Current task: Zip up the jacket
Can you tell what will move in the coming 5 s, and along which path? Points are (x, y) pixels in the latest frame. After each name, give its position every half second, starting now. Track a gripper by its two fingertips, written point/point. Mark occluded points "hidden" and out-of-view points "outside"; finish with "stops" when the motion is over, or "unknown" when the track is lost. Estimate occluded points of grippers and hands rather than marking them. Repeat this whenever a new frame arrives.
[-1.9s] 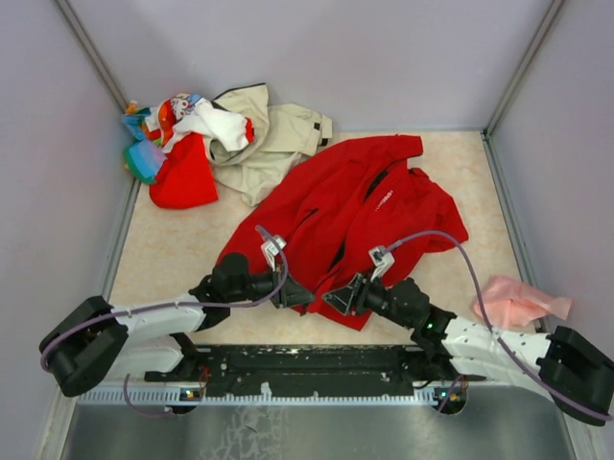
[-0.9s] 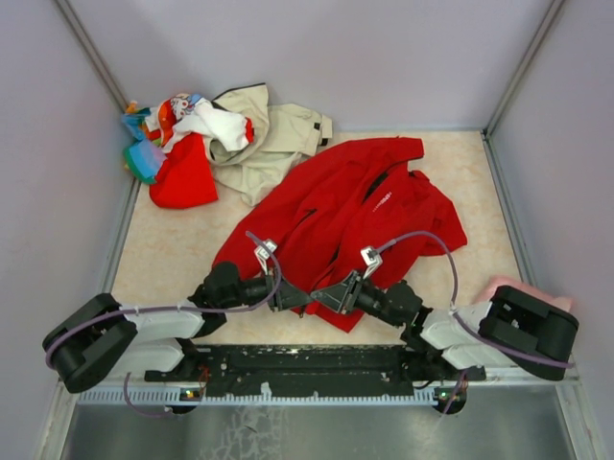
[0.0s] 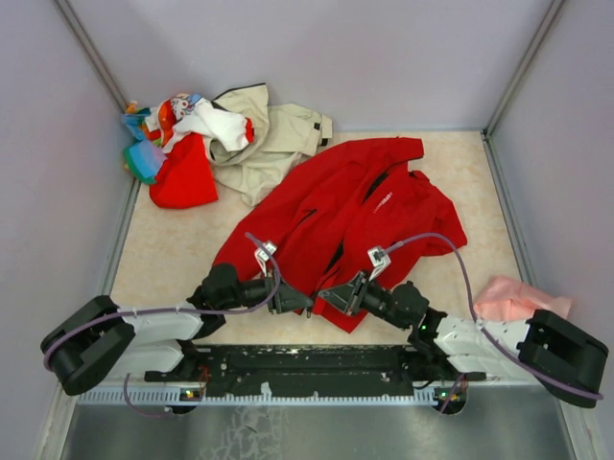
robot's left gripper: (313, 302)/(313, 302) (314, 308)/(314, 309) (308, 306)/(313, 310) (313, 310)/(317, 313) (315, 315)/(315, 315) (312, 318)/(313, 319) (320, 305)/(322, 307) (323, 304)/(323, 304) (321, 309)/(321, 309) (316, 308)/(316, 308) (308, 311)/(312, 314)
robot's right gripper: (319, 292)/(319, 292) (321, 292)/(321, 292) (323, 291)/(323, 291) (323, 289)/(323, 289) (326, 285)/(326, 285) (329, 283)/(329, 283) stops

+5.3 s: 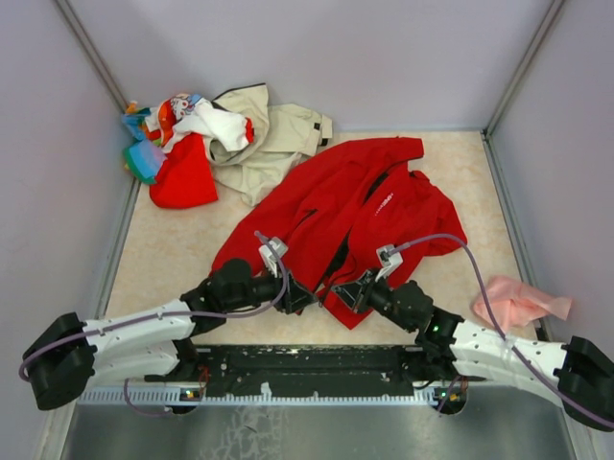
robot's left gripper: (310, 290)/(317, 297) (318, 292)/(326, 299) (323, 298)/(327, 301) (324, 301)/(324, 301) (324, 301)/(324, 301) (325, 301)/(325, 301) (325, 303)/(325, 303) (314, 294)/(322, 300) (293, 287)/(309, 294) (285, 290)/(302, 299) (283, 295)/(301, 305)

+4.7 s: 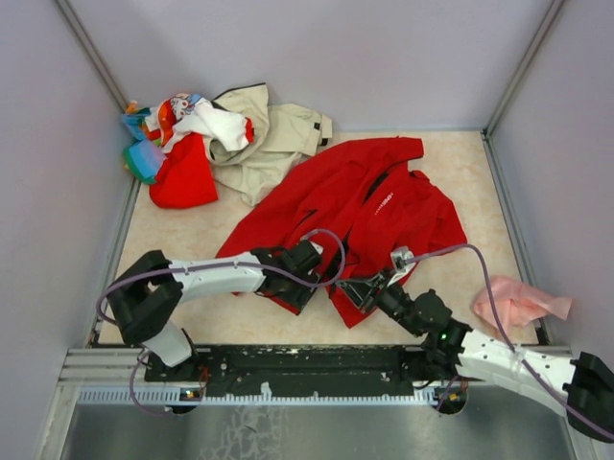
robot's left gripper: (283, 294)/(300, 304) (287, 299)/(300, 306) (302, 302)/(302, 302) (303, 301)/(303, 301) (302, 280)/(302, 280) (305, 262)/(305, 262) (310, 259)/(310, 259) (312, 259)/(312, 259) (321, 271)/(321, 271) (325, 271)/(325, 271) (316, 263)/(316, 263)
robot's right gripper: (337, 280)/(337, 280) (339, 278)/(339, 278) (339, 279)/(339, 279) (339, 280)/(339, 280) (339, 283)/(339, 283) (330, 281)/(330, 281) (321, 273)/(321, 273) (323, 265)/(323, 265) (322, 263)/(322, 263) (316, 265)/(316, 265) (314, 265)/(314, 265)

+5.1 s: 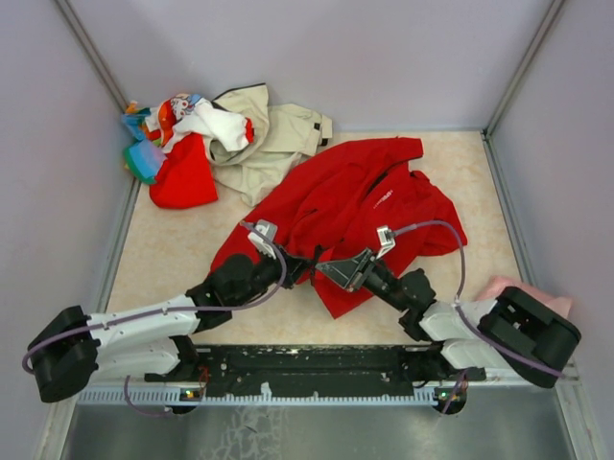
robot's left gripper: (311, 259)/(311, 259) (300, 249)/(300, 249) (307, 255)/(307, 255) (305, 258)/(305, 258) (310, 260)/(310, 260) (308, 259)/(308, 259) (310, 262)/(310, 262) stops

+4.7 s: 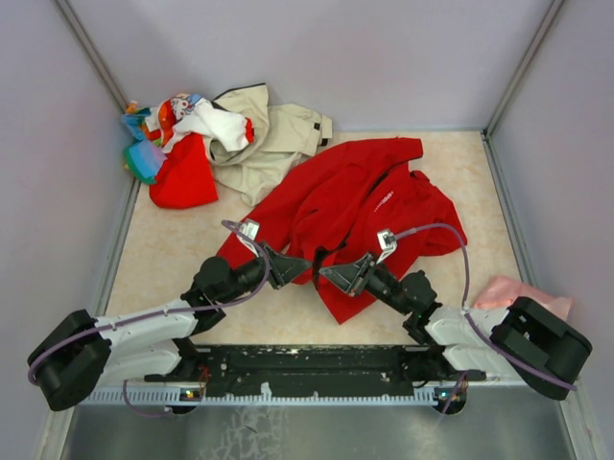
robot's left gripper: (311, 262)/(311, 262) (315, 265)/(315, 265) (309, 261)/(309, 261) (306, 281)/(306, 281) (300, 280)/(309, 283) (325, 265)/(337, 271) (342, 278)/(349, 280) (342, 270)/(342, 270) (334, 258)/(334, 258) stops
robot's right gripper: (320, 269)/(320, 269) (321, 266)/(321, 266) (322, 267)/(322, 267) (328, 272)/(328, 272) (332, 285)/(332, 285) (331, 287)/(331, 287) (333, 292)/(333, 292) (332, 291)/(342, 288) (349, 295)/(365, 298) (377, 251)/(395, 262) (370, 245)/(390, 250)

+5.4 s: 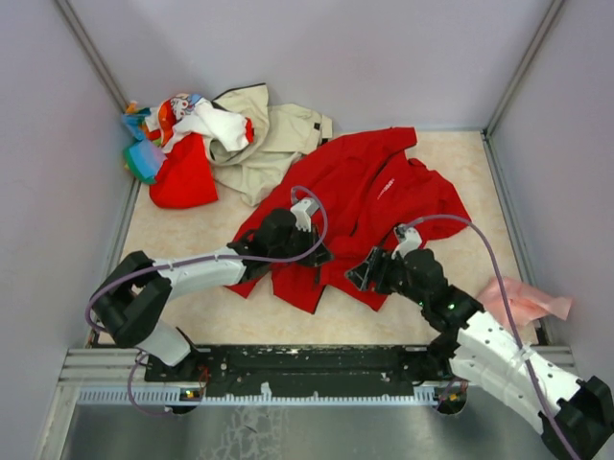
robot's left gripper: (333, 256)/(333, 256) (334, 258)/(334, 258) (334, 257)/(334, 257) (335, 259)/(335, 259) (336, 260)/(336, 260) (335, 263)/(335, 263) (316, 266)/(324, 269) (316, 286)/(323, 289) (326, 288)/(326, 289) (327, 294)/(327, 294) (316, 305)/(317, 305)
robot's right gripper: (346, 274)/(364, 275) (324, 282)/(336, 282) (321, 276)/(327, 276) (319, 278)/(326, 278) (320, 277)/(321, 277) (321, 280)/(321, 280) (330, 280)/(330, 280) (335, 271)/(335, 271) (335, 271)/(335, 271) (334, 271)/(334, 271) (338, 266)/(338, 266)

